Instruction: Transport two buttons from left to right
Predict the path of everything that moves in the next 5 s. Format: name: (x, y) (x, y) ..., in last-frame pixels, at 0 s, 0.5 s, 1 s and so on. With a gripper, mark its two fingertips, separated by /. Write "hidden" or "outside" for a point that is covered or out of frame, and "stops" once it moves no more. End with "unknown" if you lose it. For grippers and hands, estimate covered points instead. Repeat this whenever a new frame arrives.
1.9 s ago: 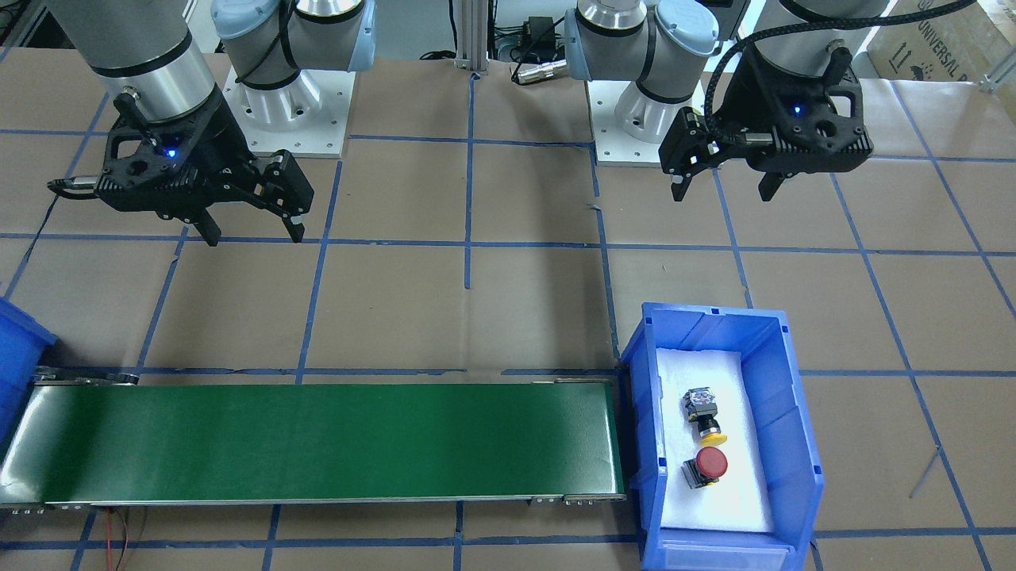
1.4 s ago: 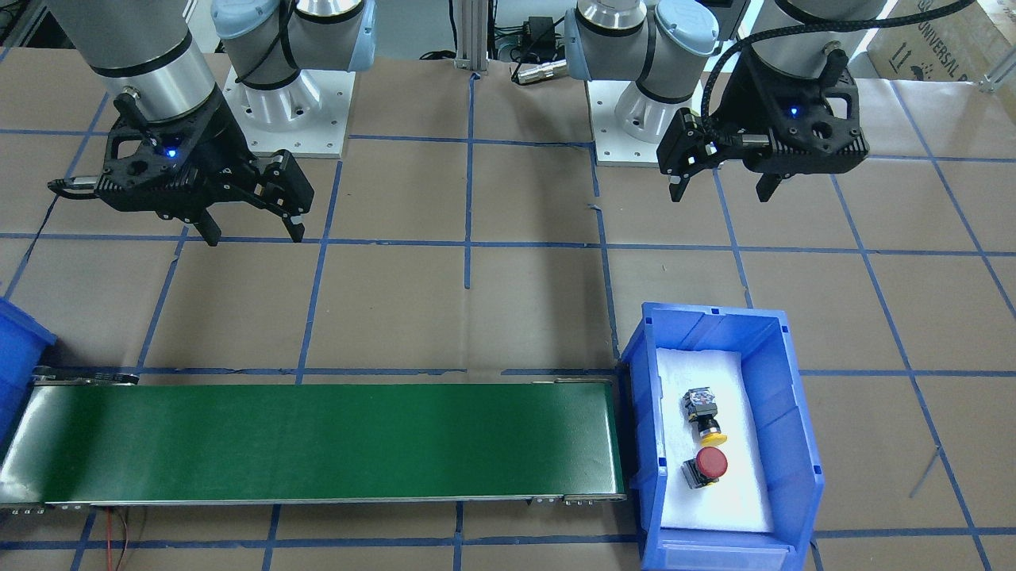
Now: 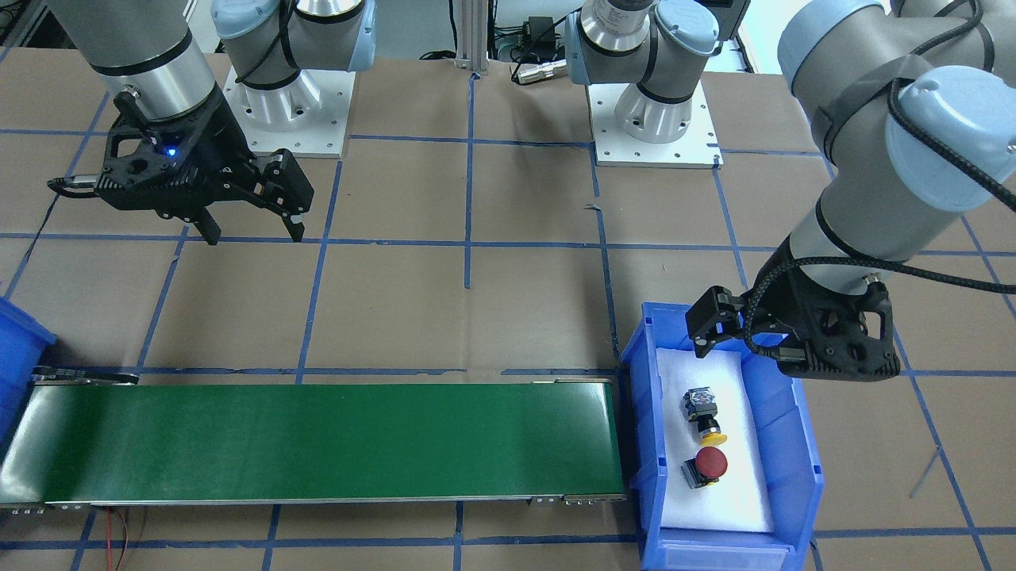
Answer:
red push button: (706, 466) (706, 466) (706, 466) (706, 466) (706, 466) (706, 466) (699, 455) (670, 408) (640, 361) (612, 390) (585, 424)
robot's left gripper: (776, 355)/(700, 351) (772, 420)/(700, 424) (756, 457)/(690, 467) (743, 456)/(681, 469) (741, 462)/(682, 475) (732, 461)/(682, 473) (731, 462)/(703, 469) (749, 428)/(721, 434) (661, 360)/(632, 364) (600, 388)/(570, 388) (596, 423)/(568, 421)

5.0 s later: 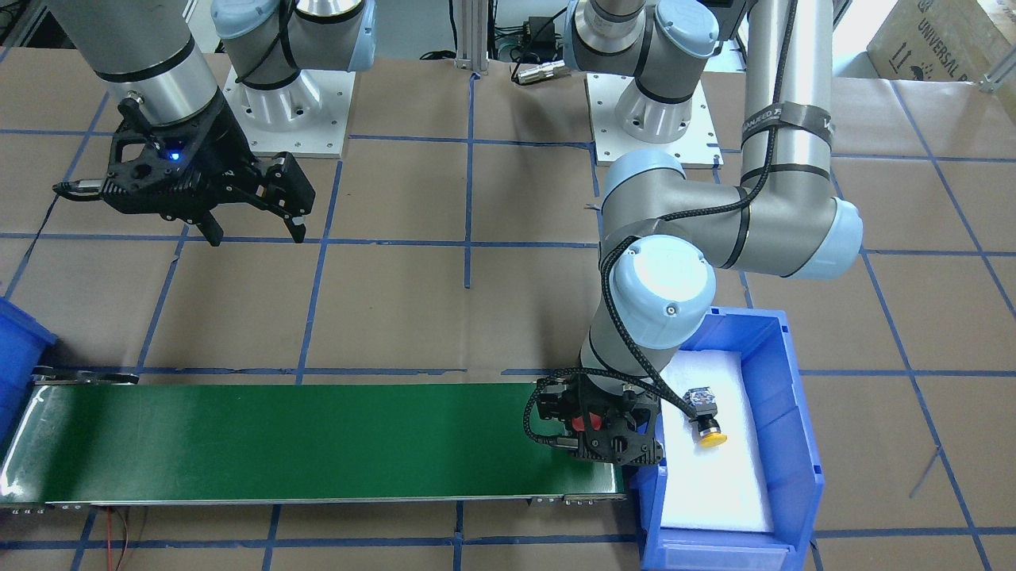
red push button: (583, 427) (573, 430) (564, 433) (555, 432) (545, 431) (535, 431) (524, 431) (513, 431) (503, 431) (493, 432) (483, 432)
robot's left gripper: (596, 425)/(568, 422) (593, 432)/(563, 429) (619, 414)/(548, 408) (693, 381)/(618, 382) (743, 391)/(675, 400) (757, 411)/(695, 423) (737, 415)/(678, 426) (729, 427)/(672, 438) (740, 433)/(681, 444) (739, 438)/(683, 447) (739, 442)/(687, 448)

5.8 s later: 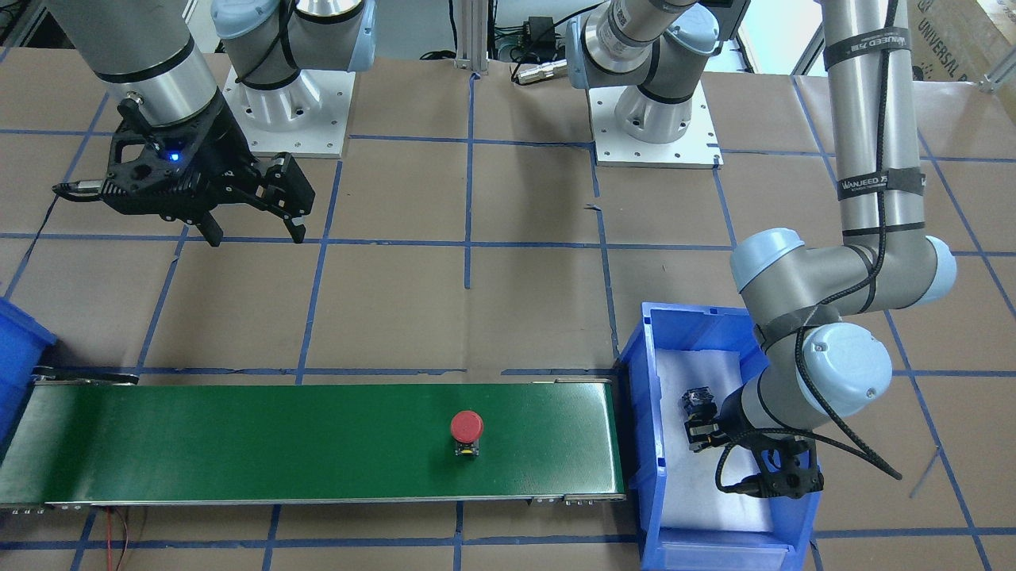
red push button: (467, 433) (457, 433) (446, 433) (435, 433) (424, 433) (413, 433) (403, 433) (393, 433) (382, 433) (372, 434) (361, 435)
yellow push button: (703, 416) (721, 393) (739, 370) (685, 373) (630, 376) (585, 403) (574, 416) (571, 421) (566, 424) (556, 428) (546, 430)
robot's left gripper: (726, 441)/(694, 445) (739, 436)/(712, 440) (761, 398)/(732, 402) (744, 377)/(712, 381) (666, 387)/(633, 391) (599, 433)/(566, 433) (588, 441)/(557, 440) (586, 446)/(556, 444) (585, 447)/(555, 445) (610, 443)/(543, 438) (660, 317)/(585, 315)
robot's right gripper: (299, 239)/(224, 242) (299, 239)/(224, 242) (299, 239)/(223, 242) (299, 240)/(224, 243) (297, 241)/(220, 247) (290, 242)/(213, 248) (289, 242)/(212, 248) (289, 242)/(212, 248) (287, 242)/(210, 247) (288, 245)/(210, 251) (297, 261)/(223, 267)

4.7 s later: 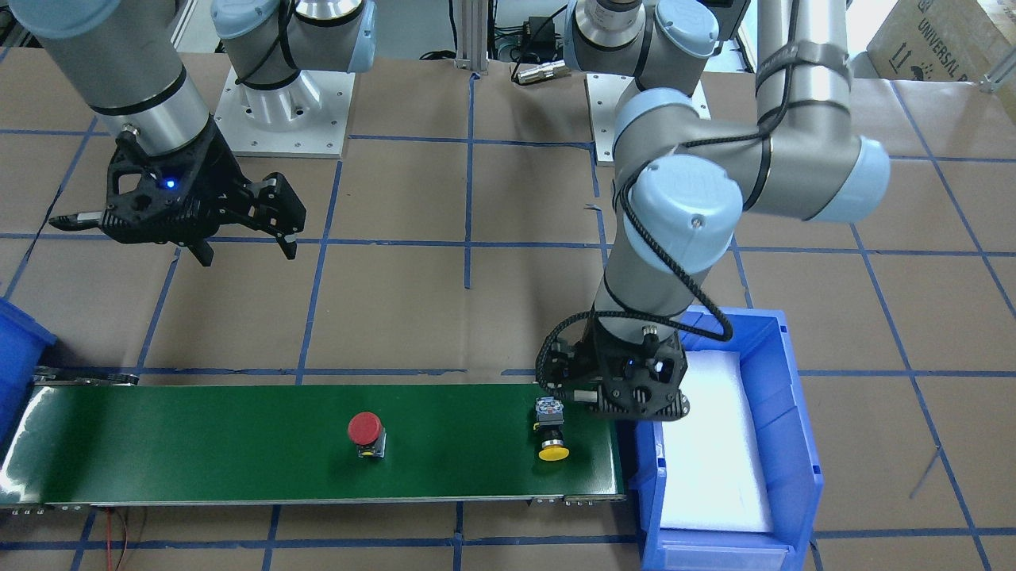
red push button: (367, 435) (356, 435) (346, 435) (335, 435) (324, 435) (314, 435) (304, 435) (293, 435) (283, 435) (274, 436) (264, 436)
yellow push button: (551, 430) (541, 430) (531, 430) (521, 430) (511, 430) (502, 430) (493, 430) (483, 430) (474, 430) (465, 430) (455, 430)
robot's left gripper: (631, 400)/(558, 396) (696, 252)/(620, 253) (737, 180)/(662, 184) (744, 150)/(663, 154) (784, 140)/(700, 143) (765, 156)/(682, 153) (746, 176)/(668, 172) (741, 203)/(665, 201) (739, 191)/(663, 188) (734, 185)/(659, 182) (730, 186)/(655, 181)
robot's right gripper: (291, 253)/(214, 259) (301, 265)/(228, 271) (294, 304)/(220, 310) (291, 339)/(217, 344) (292, 363)/(219, 368) (291, 372)/(217, 376) (293, 385)/(221, 389) (296, 397)/(225, 401) (296, 403)/(225, 407) (298, 415)/(228, 417) (298, 426)/(229, 429)

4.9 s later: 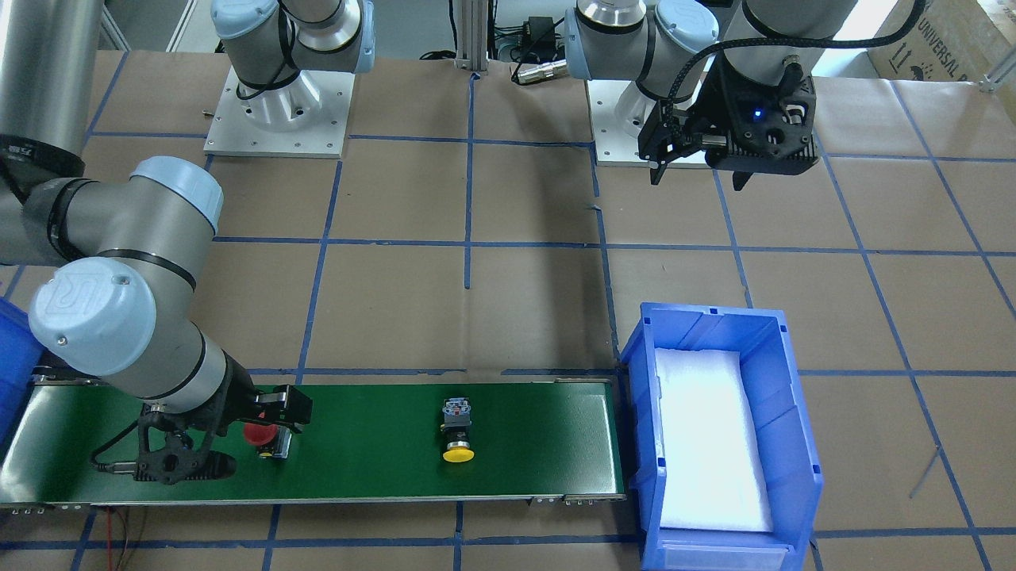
red push button: (267, 436) (249, 434) (193, 414) (79, 333) hidden hidden hidden hidden hidden hidden hidden
yellow push button: (457, 430) (448, 430) (438, 430) (429, 430) (419, 430) (409, 430) (399, 430) (389, 430) (380, 430) (370, 431) (360, 431)
robot's right gripper: (298, 424)/(229, 427) (284, 431)/(231, 433) (218, 414)/(182, 415) (84, 325)/(44, 325) outside outside outside outside outside outside outside

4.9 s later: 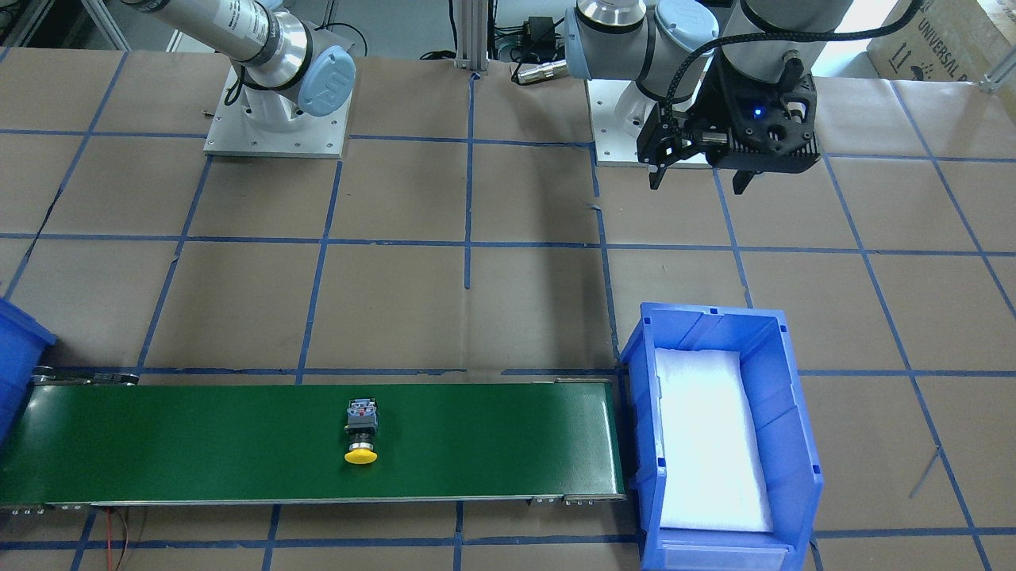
yellow push button: (362, 431) (353, 431) (344, 431) (334, 431) (325, 431) (316, 431) (307, 431) (299, 431) (290, 431) (281, 431) (275, 431)
robot's right gripper: outside outside (19, 365)/outside (179, 365)/(101, 369) (251, 363)/(174, 366) (280, 378)/(205, 380) (296, 394)/(225, 396) (303, 408)/(234, 407) (304, 413)/(238, 410) (306, 417)/(240, 414) (306, 419)/(246, 417)

